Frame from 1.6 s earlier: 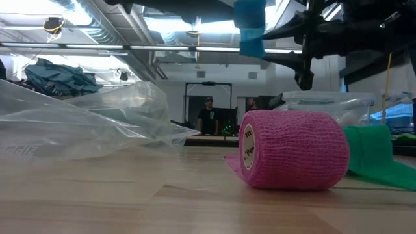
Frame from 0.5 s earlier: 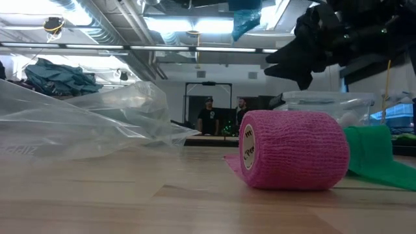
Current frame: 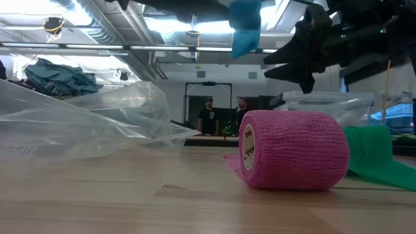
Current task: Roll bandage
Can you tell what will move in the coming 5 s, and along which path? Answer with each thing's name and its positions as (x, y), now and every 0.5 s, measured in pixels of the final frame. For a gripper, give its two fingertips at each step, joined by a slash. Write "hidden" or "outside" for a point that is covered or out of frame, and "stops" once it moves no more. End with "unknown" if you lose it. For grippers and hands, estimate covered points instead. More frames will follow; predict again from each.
blue bandage roll: (245, 21) (240, 35) (236, 43) (240, 31) (244, 20) (246, 14) (246, 15) (258, 42) (287, 102) (315, 117) hidden
robot's left gripper: (238, 14)/(238, 14) (233, 36)/(233, 36) (235, 29)/(235, 29) (236, 21)/(236, 21) (241, 1)/(241, 1) outside outside outside/(231, 8) (219, 16)/(222, 22) (218, 26)/(221, 32) (218, 28)/(220, 34)
robot's right gripper: (264, 62)/(265, 75) (262, 46)/(261, 60) (262, 47)/(261, 60) (261, 40)/(260, 51) (261, 24)/(260, 31) (249, 12)/(247, 21) (241, 15)/(241, 16) (247, 43)/(247, 43) (282, 102)/(282, 101) (308, 135)/(306, 134) (302, 126)/(296, 124)

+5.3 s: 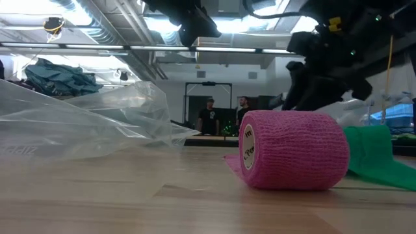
clear plastic zip bag: (129, 117) (129, 117) (129, 117) (129, 117) (129, 117) (132, 119) (139, 91) (157, 42) (174, 11) (196, 2) hidden
robot's left gripper: (218, 28)/(220, 34) (197, 8)/(201, 13) (154, 2)/(156, 1) (126, 51)/(122, 51) (149, 79)/(145, 83) (153, 105)/(152, 106) (175, 66)/(175, 66) outside outside outside outside
robot's right gripper: (292, 117)/(283, 111) (273, 81)/(266, 79) (261, 58)/(254, 60) (252, 39)/(245, 45) (251, 39)/(245, 45) (251, 40)/(245, 45) (253, 43)/(245, 46) (254, 45)/(245, 46) (245, 32)/(238, 33) outside/(228, 1) outside

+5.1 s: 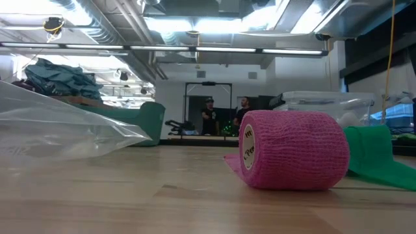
clear plastic zip bag: hidden (214, 1) (207, 19) (200, 41) (195, 40) (194, 36) (190, 28) (191, 26) (189, 26) (177, 24) (165, 23)
robot's right gripper: outside outside (234, 21)/(234, 21) (240, 35)/(240, 35) (240, 38)/(240, 38) (240, 37)/(240, 37) (234, 25)/(234, 25) (235, 26)/(235, 26) (234, 22)/(234, 24) outside outside

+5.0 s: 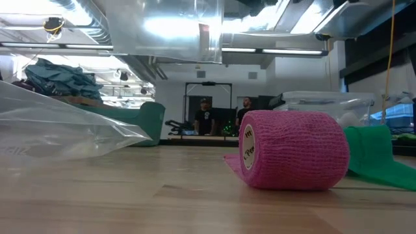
clear plastic zip bag: (165, 23) (164, 23) (164, 22) (167, 12) (166, 14) (161, 18) (161, 17) (163, 13) (165, 8) (164, 10) (163, 12)
robot's right gripper: outside outside outside (218, 5)/(217, 7) outside/(215, 2) outside outside outside (217, 3)/(217, 4) outside outside

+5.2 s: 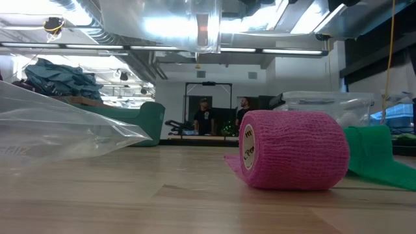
clear plastic zip bag: (162, 12) (163, 12) (165, 12) (168, 9) (170, 5) (159, 4) (135, 5) (138, 7) (139, 5) (139, 5) (168, 45)
robot's right gripper: outside outside outside/(216, 2) (222, 18)/(221, 20) (229, 31)/(227, 33) (227, 24)/(224, 30) outside outside outside outside (215, 44)/(215, 44)

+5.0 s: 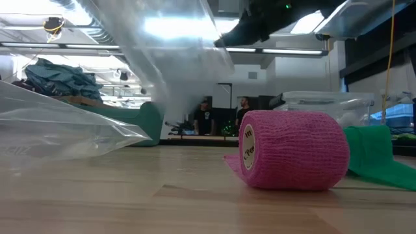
blue bandage roll: hidden hidden hidden hidden hidden hidden hidden hidden (309, 92) (291, 65) (274, 41)
clear plastic zip bag: (168, 45) (216, 63) (244, 73) (248, 79) (246, 81) (244, 81) (244, 81) (252, 84) (262, 91) (260, 88) (255, 83)
robot's left gripper: outside outside (238, 36)/(246, 30) (271, 83)/(276, 81) (284, 100)/(288, 100) (289, 101)/(290, 103) (296, 126)/(299, 130) (295, 132)/(296, 133) (303, 120)/(303, 120) (289, 28)/(289, 28) (281, 27)/(281, 27)
robot's right gripper: (215, 44)/(215, 44) (253, 56)/(253, 56) (275, 57)/(275, 57) (277, 59)/(277, 59) (276, 59)/(276, 58) (275, 58)/(275, 58) (275, 58)/(275, 58) (278, 61)/(278, 61) (281, 63)/(281, 63) (287, 68)/(287, 68) (285, 68)/(285, 68)

